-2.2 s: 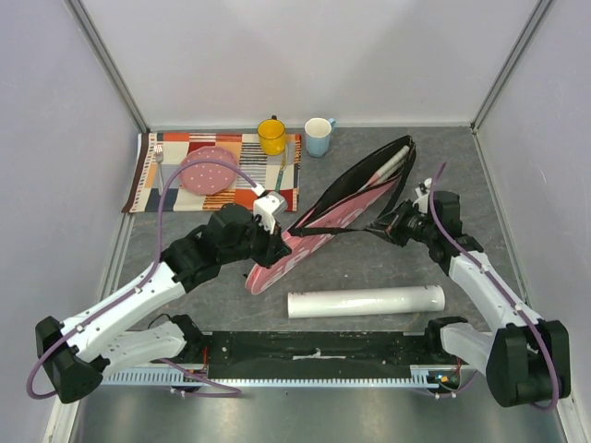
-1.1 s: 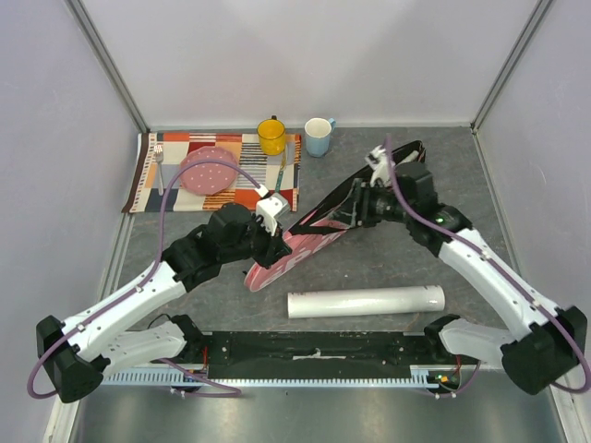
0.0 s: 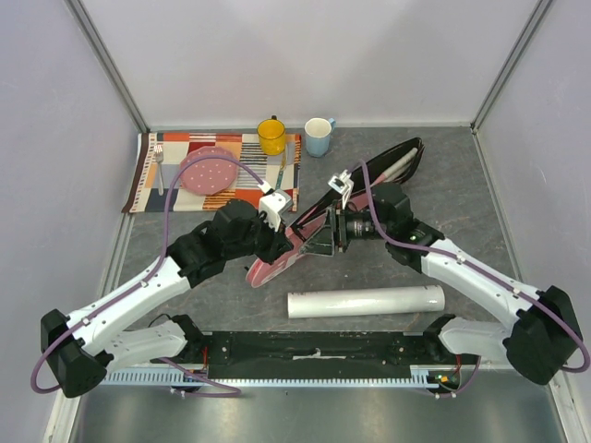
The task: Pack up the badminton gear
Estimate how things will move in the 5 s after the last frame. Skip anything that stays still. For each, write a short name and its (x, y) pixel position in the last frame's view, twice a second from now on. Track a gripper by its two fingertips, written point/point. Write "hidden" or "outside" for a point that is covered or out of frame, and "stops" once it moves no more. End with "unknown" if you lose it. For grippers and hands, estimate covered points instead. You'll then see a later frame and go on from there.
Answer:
pink racket bag: (331, 212) (330, 208) (328, 200) (330, 200) (330, 200) (331, 200) (330, 201) (327, 207) (320, 220) (310, 226) (295, 226)
white-handled badminton rackets: (333, 214) (331, 210) (329, 201) (330, 201) (330, 202) (331, 202) (330, 202) (330, 203) hidden hidden hidden
robot's left gripper: (290, 243)/(292, 245) (287, 243)/(289, 244) (285, 240)/(286, 242) (285, 240)/(287, 242) (286, 241)/(288, 243) (286, 241)/(288, 243) (286, 241)/(288, 243) (280, 243)/(282, 245) (268, 255)/(270, 257) (258, 259)/(260, 260) (250, 258)/(253, 260)
robot's right gripper: (300, 251)/(305, 244) (302, 241)/(312, 236) (306, 235)/(310, 235) (303, 219)/(308, 221) (299, 219)/(302, 221) (295, 220)/(297, 221) (294, 220)/(294, 220) (320, 198)/(320, 198) (399, 174)/(399, 174) (429, 157)/(429, 157) (428, 150)/(432, 155)

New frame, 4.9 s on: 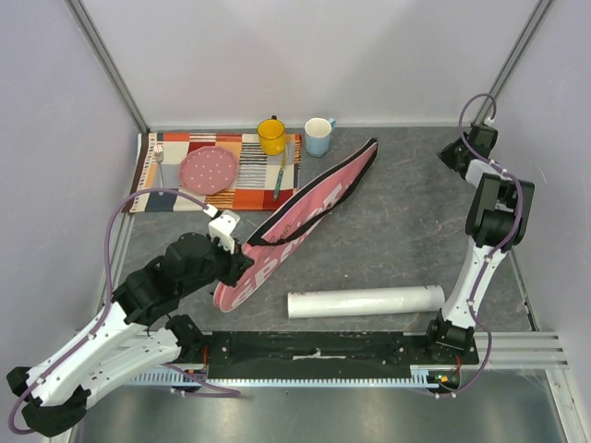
pink racket bag: (295, 224) (294, 229) (297, 234) (301, 239) (291, 254) (289, 247) (292, 239) (299, 231) (299, 232) (299, 232) (294, 234)
robot's left gripper: (250, 258)/(253, 260) (255, 263)/(257, 265) (259, 261)/(261, 263) (252, 247)/(275, 271) (326, 195)/(348, 217) (330, 201)/(331, 201) (329, 197)/(330, 198) (327, 195)/(328, 196) stops
robot's right gripper: (439, 154)/(439, 154) (364, 148)/(379, 164) (352, 153)/(367, 163) (362, 168)/(362, 168) (357, 179)/(357, 180) (360, 160)/(369, 173) (409, 133)/(427, 143) (410, 139)/(424, 140) (405, 131)/(411, 133) (399, 132)/(402, 133) (405, 126)/(405, 126)

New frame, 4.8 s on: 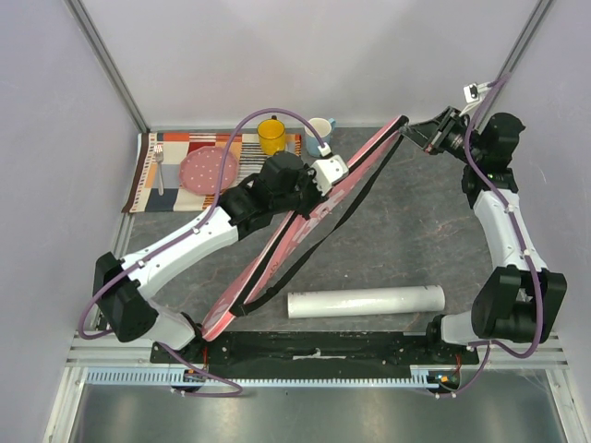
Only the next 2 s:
pink racket bag: (298, 232) (289, 237) (280, 243) (276, 241) (277, 233)
robot's left gripper: (327, 197)/(328, 198) (321, 202)/(321, 203) (317, 207)/(318, 208) (314, 202)/(314, 204) (330, 220)/(330, 221)
robot's right gripper: (402, 130)/(402, 130) (408, 129)/(408, 129) (403, 134)/(403, 134) (428, 151)/(455, 161) (422, 182)/(449, 192)

